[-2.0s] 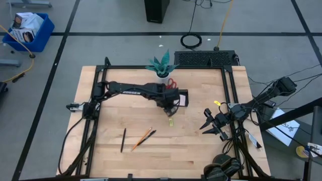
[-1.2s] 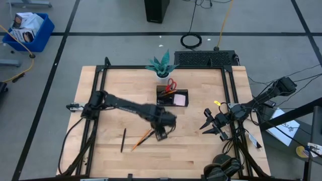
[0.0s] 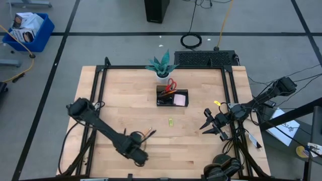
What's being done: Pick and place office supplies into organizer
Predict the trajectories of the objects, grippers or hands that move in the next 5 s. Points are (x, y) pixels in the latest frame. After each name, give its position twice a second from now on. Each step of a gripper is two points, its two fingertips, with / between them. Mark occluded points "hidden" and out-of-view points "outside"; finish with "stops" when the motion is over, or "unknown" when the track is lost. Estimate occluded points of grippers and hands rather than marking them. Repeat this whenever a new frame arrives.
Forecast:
slim black pen: (123, 140) hidden hidden hidden hidden hidden hidden hidden hidden hidden (141, 140)
robot's left gripper: (130, 149)/(135, 152) (124, 149)/(130, 151) (122, 146)/(128, 147) (119, 143)/(124, 145) (119, 144)/(125, 145) (120, 144)/(125, 145) (122, 144)/(128, 145) (123, 145)/(127, 146) (125, 145)/(126, 145) (130, 143)/(131, 143) (139, 144)/(140, 144)

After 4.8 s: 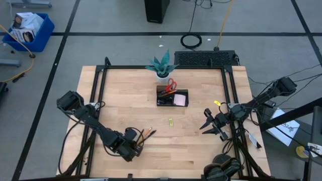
slim black pen: (138, 140) (145, 140) (152, 139) (157, 138) (158, 137) (159, 136) (159, 135) (159, 135) (160, 130) (163, 120) (165, 109)
robot's left gripper: (136, 144)/(137, 144) (144, 142)/(144, 143) (154, 143)/(154, 144) (157, 140)/(157, 141) (159, 138)/(160, 139) (160, 137)/(160, 137) (160, 135)/(161, 135) (160, 135)/(161, 136) (160, 135)/(161, 135) (158, 132)/(160, 135) (148, 127)/(151, 132)
robot's right gripper: (202, 133)/(200, 130) (202, 133)/(200, 130) (210, 125)/(207, 121) (206, 127)/(204, 124) (184, 136)/(182, 130) (171, 130)/(170, 123) (165, 131)/(164, 124) (163, 126)/(162, 121) (163, 124)/(163, 122) (163, 123)/(162, 121) (162, 113)/(162, 112)

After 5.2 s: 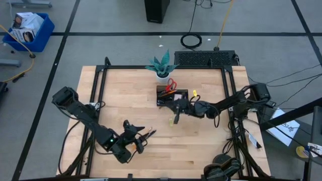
slim black pen: (166, 105) (166, 92) stops
orange pencil: (142, 139) (142, 139) (142, 139) (142, 139) (142, 139) (142, 139) (143, 140) (144, 141) (146, 140) (150, 135) (155, 132)
black pen with grip: (146, 138) (146, 138) (146, 138) (146, 138) (146, 138) (146, 138) (147, 138) (149, 142) (152, 146) stops
robot's left gripper: (146, 127)/(149, 133) (146, 128)/(149, 133) (146, 127)/(149, 133) (147, 129)/(150, 135) (147, 131)/(150, 136) (136, 138)/(140, 142) (137, 145)/(140, 149) (136, 148)/(137, 150) (139, 147)/(139, 147) (144, 140)/(144, 140) (150, 139)/(150, 139)
robot's right gripper: (164, 103)/(165, 102) (168, 85)/(169, 84) (161, 87)/(162, 86) (159, 91)/(160, 88) (157, 99)/(160, 91) (168, 132)/(167, 123) (173, 135)/(173, 127) (173, 135)/(173, 126) (173, 133)/(174, 125) (174, 127)/(174, 121) (166, 132)/(166, 126)

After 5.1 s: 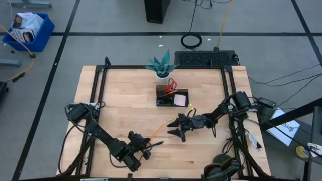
orange pencil: (156, 132) (159, 133) (161, 134) (162, 132) (163, 130) (168, 113) (170, 94) (169, 87) (168, 88) stops
robot's left gripper: (150, 139)/(151, 139) (154, 140)/(154, 140) (156, 140)/(156, 141) (156, 139)/(156, 140) (144, 126)/(145, 126) (139, 117)/(139, 118) (140, 113)/(141, 114) (155, 123)/(155, 123) (149, 117)/(149, 117) stops
robot's right gripper: (167, 132)/(167, 127) (167, 128)/(167, 123) (165, 128)/(165, 123) (165, 129)/(165, 128) (165, 128)/(165, 128) (171, 111)/(171, 110) (171, 92)/(171, 91) (171, 85)/(171, 85) (171, 84)/(171, 83) (168, 87)/(168, 86) (166, 89)/(166, 87)

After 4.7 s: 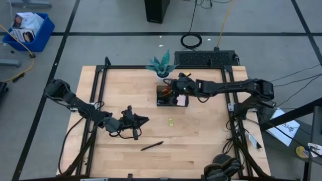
black pen with grip: (152, 146) (152, 146) (152, 146) (152, 146) (152, 146) (152, 146) (152, 145) (151, 143) (155, 139) (161, 133) (167, 127)
robot's left gripper: (149, 118)/(149, 119) (149, 118)/(149, 119) (148, 124)/(148, 125) (147, 137)/(148, 143) (146, 147)/(148, 152) (148, 145)/(149, 150) (147, 144)/(148, 146) (148, 144)/(148, 146) (150, 143)/(151, 144) (156, 138)/(156, 139) (164, 130)/(164, 131)
robot's right gripper: (167, 87)/(167, 87) (165, 91)/(166, 86) (166, 99)/(168, 89) (172, 127)/(172, 116) (175, 130)/(176, 120) (174, 130)/(175, 120) (176, 131)/(177, 121) (176, 131)/(177, 122) (176, 132)/(176, 123) (184, 129)/(183, 121) (182, 127)/(182, 119)

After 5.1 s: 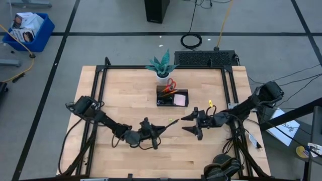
black pen with grip: (169, 126) (170, 125) (171, 124) (171, 123) (172, 122) (172, 122) (173, 117) (170, 102) (166, 90) stops
robot's left gripper: (165, 128)/(166, 129) (169, 124)/(169, 125) (169, 124)/(170, 125) (169, 124)/(170, 125) (169, 123)/(170, 125) (169, 123)/(170, 125) (158, 115)/(160, 118) (147, 110)/(149, 114) stops
robot's right gripper: (182, 127)/(181, 119) (179, 123)/(179, 116) (178, 123)/(177, 116) (178, 120)/(178, 119) (178, 118)/(178, 118) (178, 118)/(178, 118) (178, 115)/(178, 115) (171, 99)/(171, 99) (166, 86)/(166, 85) (163, 88)/(163, 88) (160, 93)/(162, 89)

